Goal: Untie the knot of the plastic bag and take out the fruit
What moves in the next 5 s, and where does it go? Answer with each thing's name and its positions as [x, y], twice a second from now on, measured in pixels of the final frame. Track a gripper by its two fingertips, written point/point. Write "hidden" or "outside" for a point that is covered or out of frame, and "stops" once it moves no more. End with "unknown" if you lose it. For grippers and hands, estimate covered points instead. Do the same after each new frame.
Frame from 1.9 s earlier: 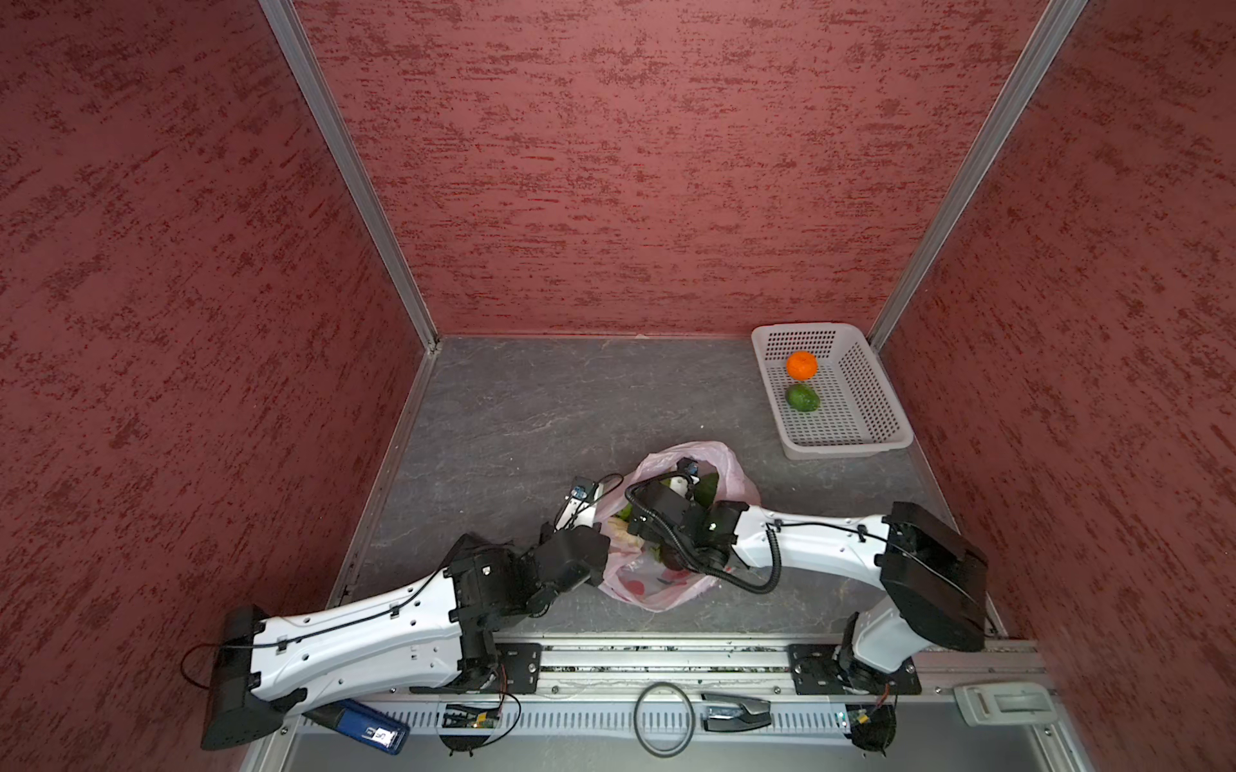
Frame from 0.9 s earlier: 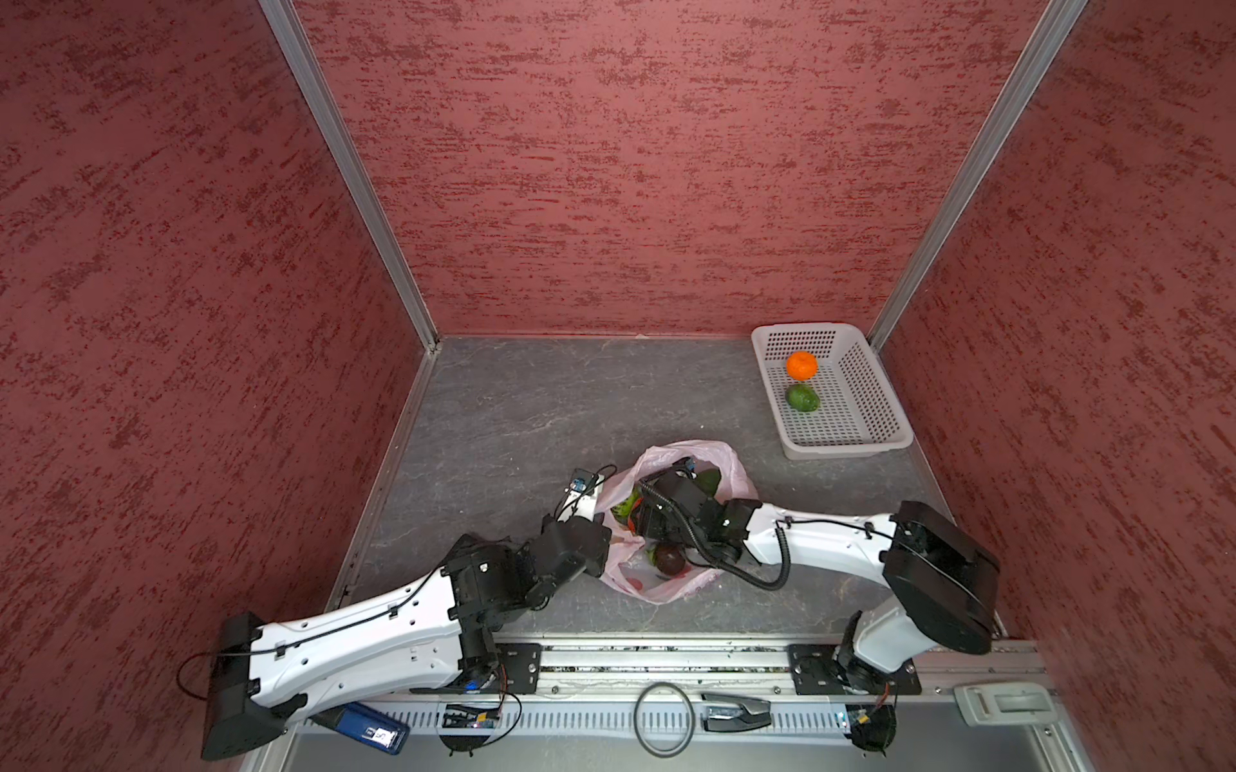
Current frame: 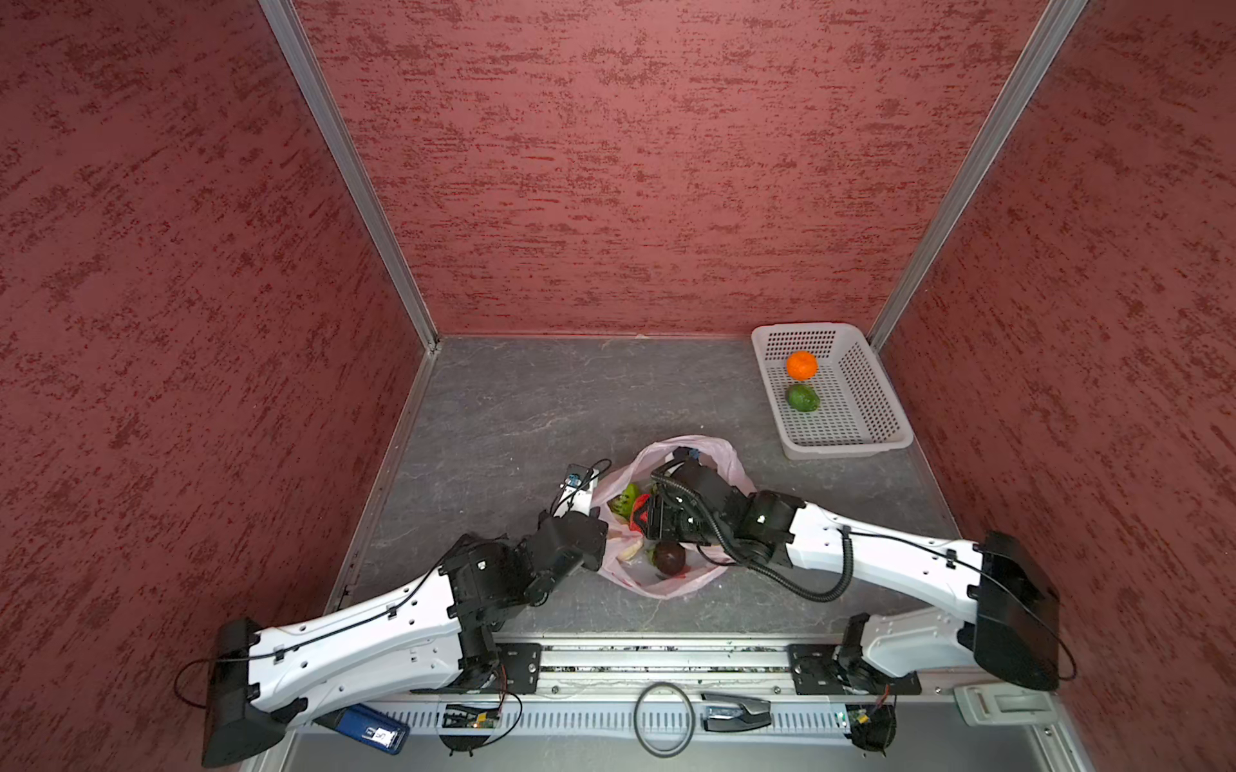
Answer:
red round fruit: [645, 513] [647, 511] [698, 467] [790, 408] [808, 419] [827, 430] stops
robot's right gripper: [635, 517]/[662, 518] [635, 518]/[663, 517] [687, 465]/[714, 470] [792, 387]/[817, 404] [797, 397]/[820, 412] [796, 384]/[830, 404] [734, 443]/[771, 453] [659, 528]/[700, 521] [667, 543]/[698, 528] [680, 508]/[680, 507] [801, 510]/[801, 510]

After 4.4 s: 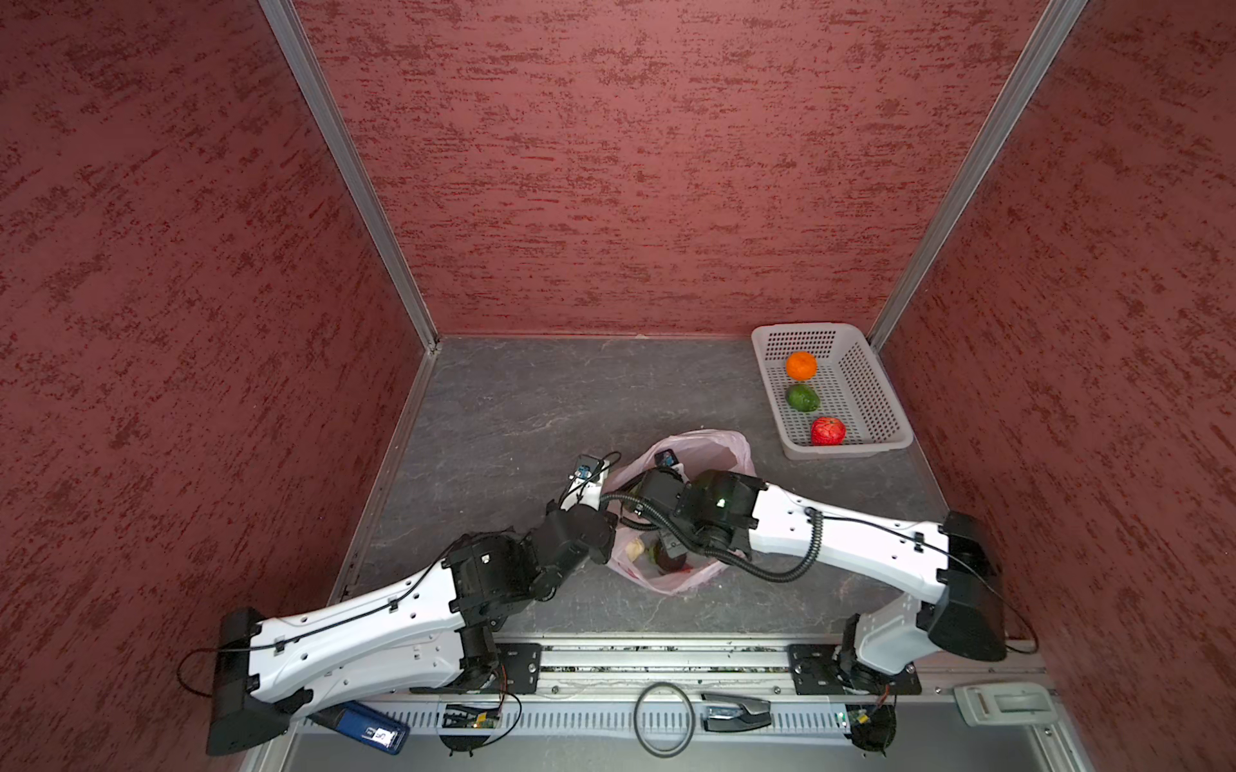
pink plastic bag: [682, 510] [694, 515] [698, 524] [699, 518] [702, 517] [699, 519] [692, 527] [686, 534] stops
robot's left gripper: [607, 500]/[608, 500] [605, 502]/[606, 503] [603, 503]/[604, 503] [603, 504]/[604, 504] [604, 504]/[605, 505] [604, 505]/[605, 505] [606, 504]/[606, 504] [608, 507]/[609, 507] [614, 521]/[615, 521] stops
robot's right gripper: [681, 522]/[681, 522] [787, 501]/[787, 501] [821, 547]/[821, 547] [790, 527]/[816, 533] [788, 474]/[824, 484] [671, 491]/[713, 485] [660, 541]/[699, 526] [669, 596]/[706, 578] [658, 555]/[703, 549] [642, 562]/[684, 561] [651, 571]/[677, 571]

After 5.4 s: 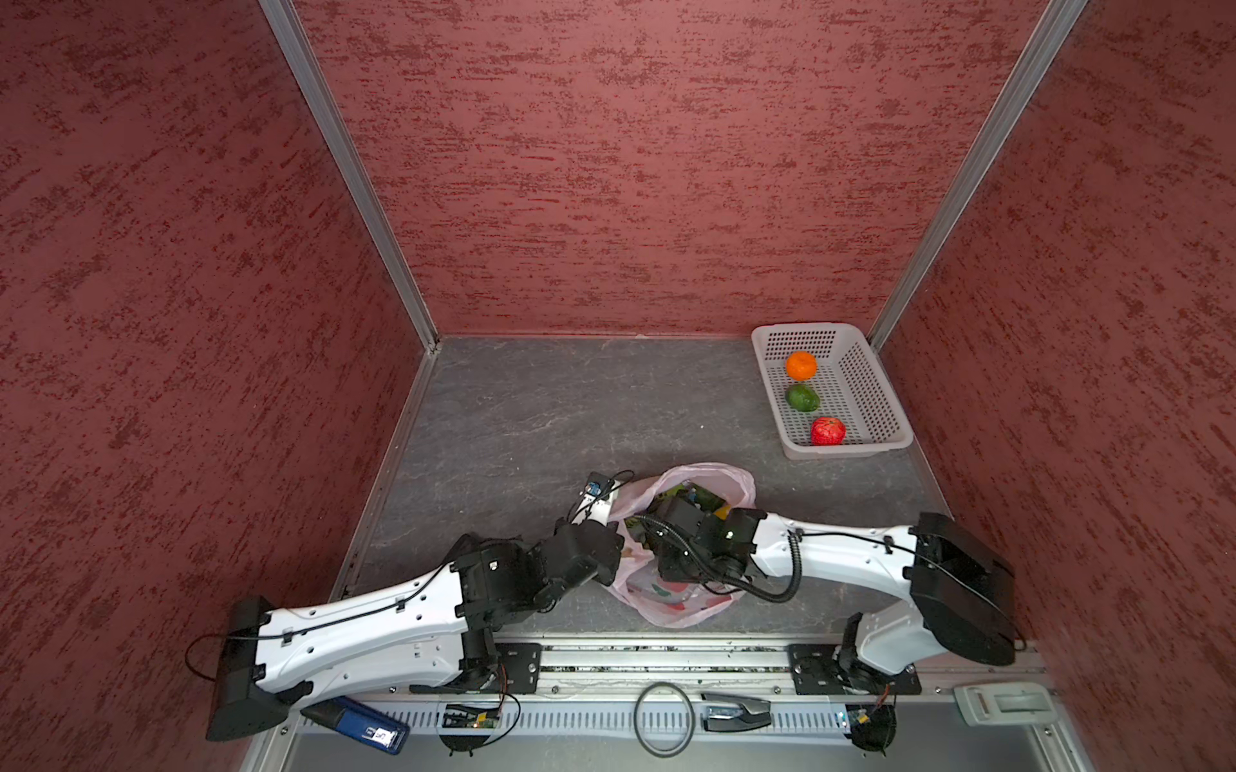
dark purple mangosteen: [668, 564] [663, 549] [658, 542] [657, 536] [662, 531] [664, 517] [687, 482] [769, 411] [808, 401] [807, 405] [811, 417]
robot's right gripper: [659, 566]/[674, 567] [656, 553]/[682, 554] [644, 541]/[680, 546] [645, 528]/[670, 532] [652, 525]/[677, 529] [647, 516]/[674, 520] [669, 476]/[695, 481] [765, 398]/[789, 412] [808, 390]/[829, 405] [799, 385]/[828, 405] [781, 370]/[821, 392]

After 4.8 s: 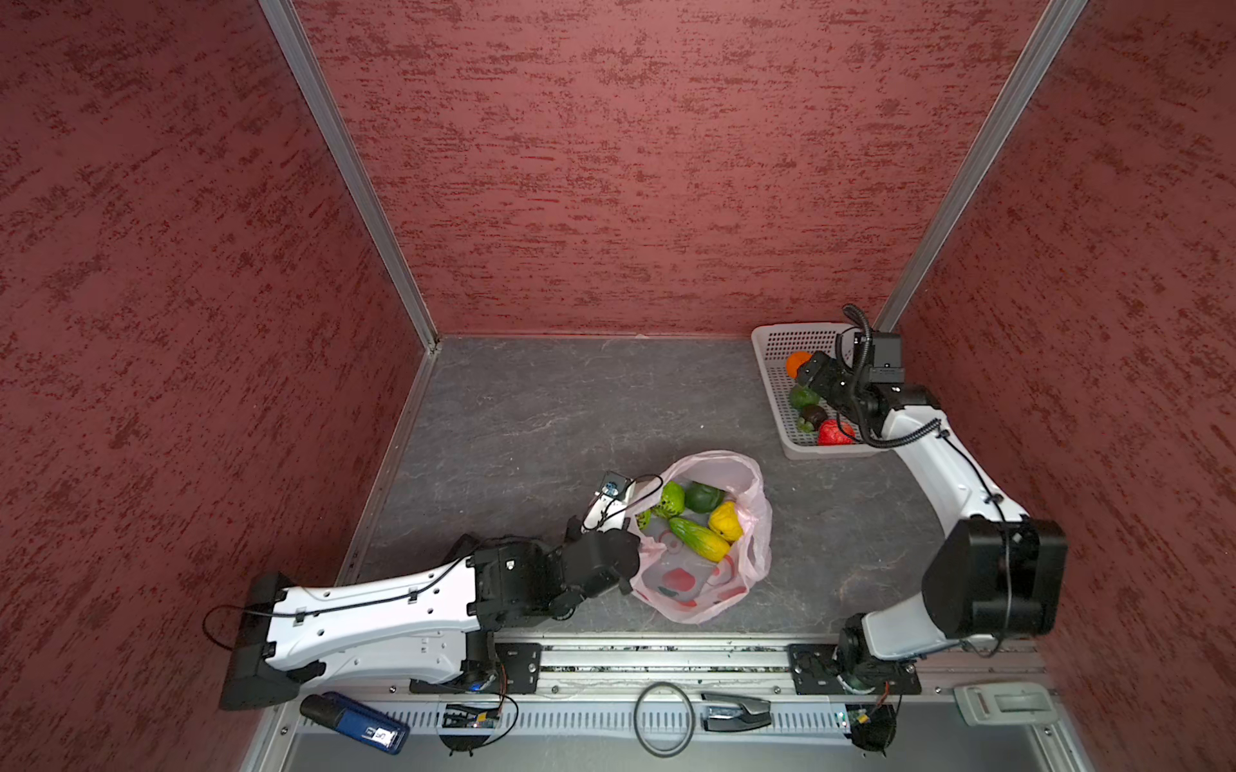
long green-yellow fruit: [697, 538] [699, 540] hidden hidden hidden hidden [691, 550] [688, 552] [680, 546] [686, 529] [744, 430]
robot's right gripper: [799, 369]/[837, 394] [706, 420]/[748, 426] [644, 498]/[689, 490] [668, 553]/[710, 536] [682, 574]/[721, 554] [674, 545]/[718, 533] [668, 547]/[709, 536] [679, 550]/[699, 544] [658, 542]/[679, 534] [664, 521]/[687, 514] [724, 431]/[747, 432]

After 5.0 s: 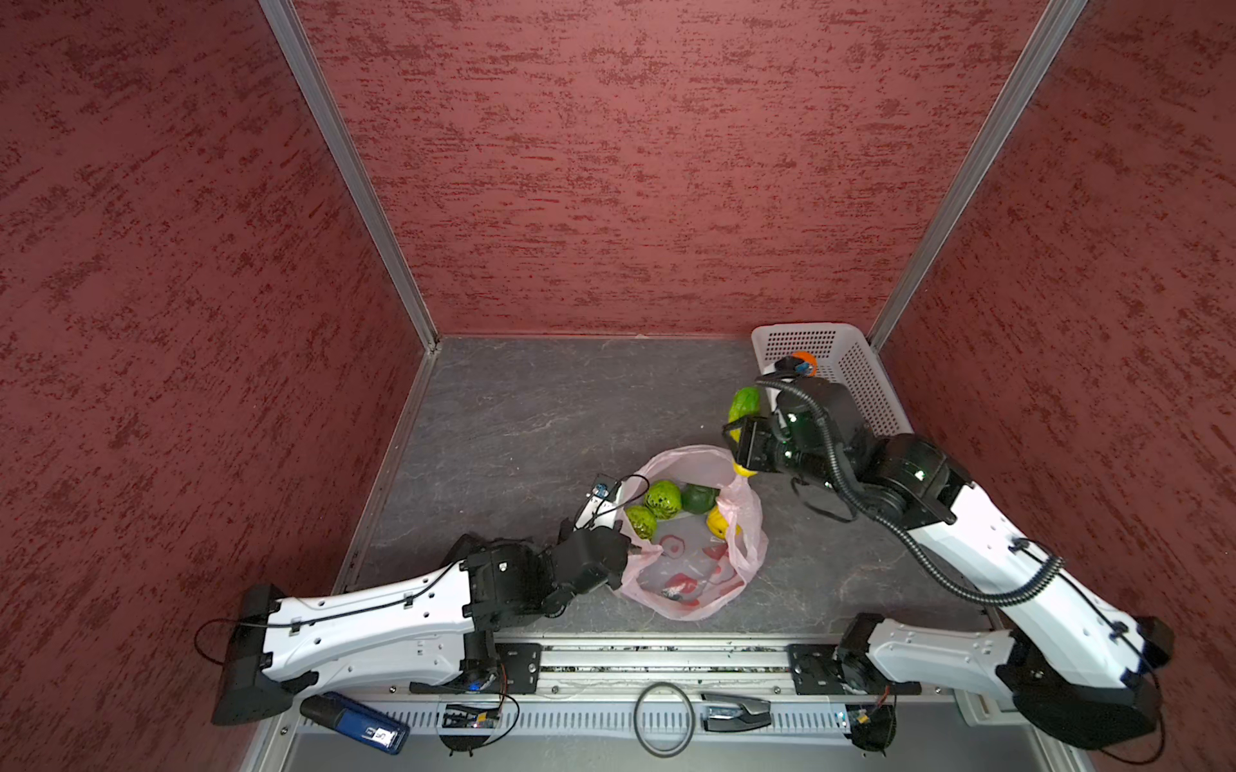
long green-yellow fruit: [744, 430] [808, 400] [799, 392] [790, 400] hidden hidden [784, 400] stops
robot's left gripper: [620, 525]/[621, 525] [626, 523]/[626, 523] [630, 522]/[631, 522] [633, 520]/[634, 521] [626, 519]/[627, 519] [623, 515]/[624, 516] [623, 513]/[624, 513] [625, 512]/[626, 513] [626, 513]/[627, 513] [647, 521]/[648, 521] [656, 527]/[657, 528]
robot's right gripper: [724, 430]/[748, 432] [807, 387]/[828, 395] [790, 385]/[809, 390] [786, 378]/[817, 385] [733, 404]/[768, 405] [656, 456]/[694, 446] [654, 523]/[693, 509] [674, 559]/[708, 541] [667, 555]/[705, 541] [694, 508]/[740, 505] [705, 501]/[752, 500]

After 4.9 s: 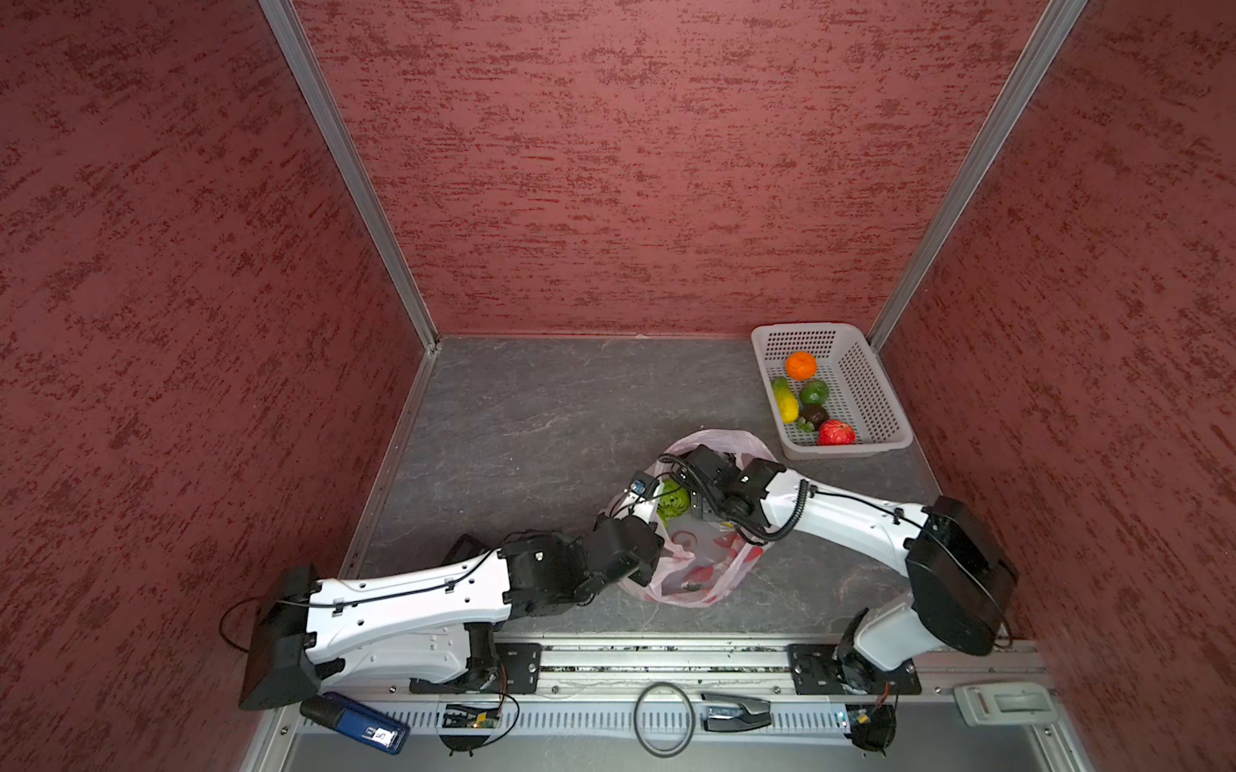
yellow lemon: hidden hidden hidden hidden [664, 510] [716, 463] [755, 427] hidden hidden hidden hidden
robot's left gripper: [655, 527]/[656, 527] [657, 528]/[658, 529] [657, 528]/[658, 529] [655, 528]/[656, 529] [647, 524]/[648, 525] [640, 522]/[641, 522] [640, 522]/[641, 523] [641, 526]/[642, 526] [639, 527]/[640, 528] [636, 526]/[636, 526] [626, 523]/[627, 523]
robot's right gripper: [705, 500]/[752, 498] [689, 506]/[733, 504] [695, 507]/[721, 505] [685, 506]/[710, 503] [664, 522]/[690, 516] [680, 503]/[709, 497] [775, 416]/[805, 420] [822, 393]/[848, 402] [830, 395]/[856, 406] [826, 391]/[861, 406] [765, 393]/[805, 401]

